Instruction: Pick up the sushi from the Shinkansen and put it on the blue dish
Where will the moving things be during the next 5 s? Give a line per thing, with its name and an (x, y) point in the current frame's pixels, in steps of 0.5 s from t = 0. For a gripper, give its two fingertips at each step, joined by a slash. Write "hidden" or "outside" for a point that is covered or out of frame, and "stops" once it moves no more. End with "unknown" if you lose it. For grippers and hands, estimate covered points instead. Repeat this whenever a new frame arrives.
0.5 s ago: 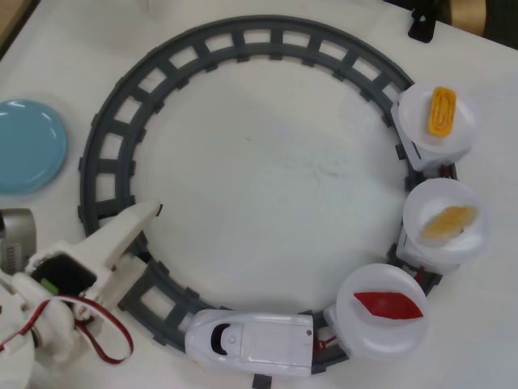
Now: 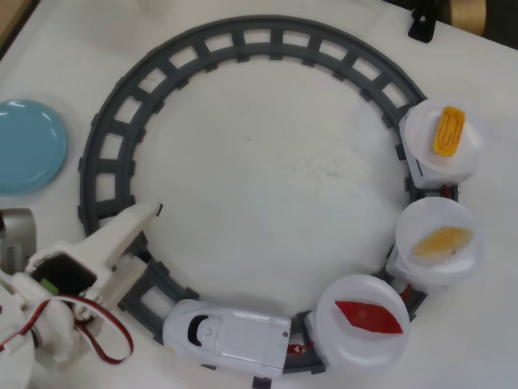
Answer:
pale yellow nigiri sushi: (443, 244) (430, 261) (417, 279) (403, 295) (385, 309) (365, 322) (342, 334) (320, 338) (295, 342) (270, 344) (243, 337)
white toy Shinkansen engine: (227, 338) (207, 329) (187, 320) (168, 310) (152, 293) (137, 277) (124, 259) (116, 241) (110, 221) (104, 203) (101, 187)
red tuna sushi: (369, 317) (347, 324) (324, 332) (301, 338) (276, 339) (251, 338) (225, 332) (198, 324) (174, 314) (159, 302) (150, 293)
orange egg roll sushi: (449, 131) (451, 151) (453, 171) (454, 191) (450, 212) (444, 233) (435, 253) (422, 270) (409, 287) (392, 300) (378, 310)
train car with white plate: (361, 323) (338, 329) (316, 335) (293, 340) (269, 340) (244, 338) (219, 333) (197, 326) (175, 315) (159, 302) (146, 291)
train car with white plate: (438, 243) (426, 260) (414, 278) (400, 294) (383, 307) (365, 320) (342, 331) (321, 337) (297, 341) (274, 342) (256, 341)
train car with white plate: (442, 143) (445, 162) (447, 181) (448, 200) (444, 220) (439, 240) (430, 259) (418, 276) (405, 291) (388, 305) (374, 315)
white robot gripper: (159, 207)/(147, 258) (150, 200)/(140, 252) (140, 192)/(133, 246) (149, 200)/(141, 256) (228, 272)/(211, 329) (286, 331)/(261, 387) (260, 344)/(235, 387) (296, 331)/(279, 382) (298, 306)/(284, 358) (278, 312)/(266, 359) (251, 318)/(239, 345)

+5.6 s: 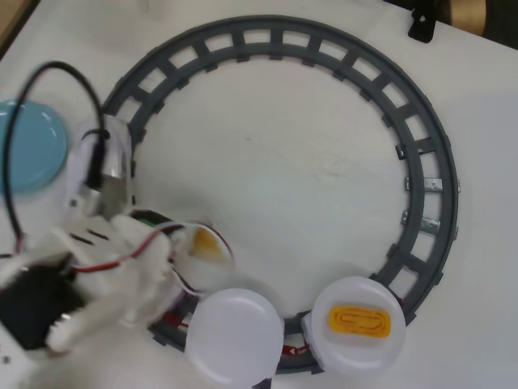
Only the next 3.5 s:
pale yellow nigiri sushi: (202, 242) (26, 186) (0, 166) hidden (0, 148) hidden hidden hidden
white toy Shinkansen engine: (100, 169) (102, 150) (106, 132) (113, 115) (122, 100) (135, 86) (149, 73) (163, 60)
red tuna sushi: hidden (120, 258) (108, 238) (101, 217) (96, 196) (95, 174) (96, 153) (98, 131)
orange egg roll sushi: (359, 321) (337, 329) (313, 335) (287, 339) (263, 338) (239, 333) (215, 325) (192, 317)
train car with white plate: (132, 276) (119, 258) (108, 239) (101, 219) (96, 199) (95, 178) (98, 157) (100, 136)
train car with white plate: (235, 338) (212, 330) (190, 320) (169, 309) (151, 295) (136, 278) (123, 259) (110, 239)
train car with white plate: (357, 326) (335, 333) (311, 339) (287, 341) (262, 341) (239, 336) (216, 329) (193, 322)
white robot gripper: (207, 220)/(190, 253) (26, 169)/(22, 207) outside outside outside outside outside (21, 122)/(13, 135)

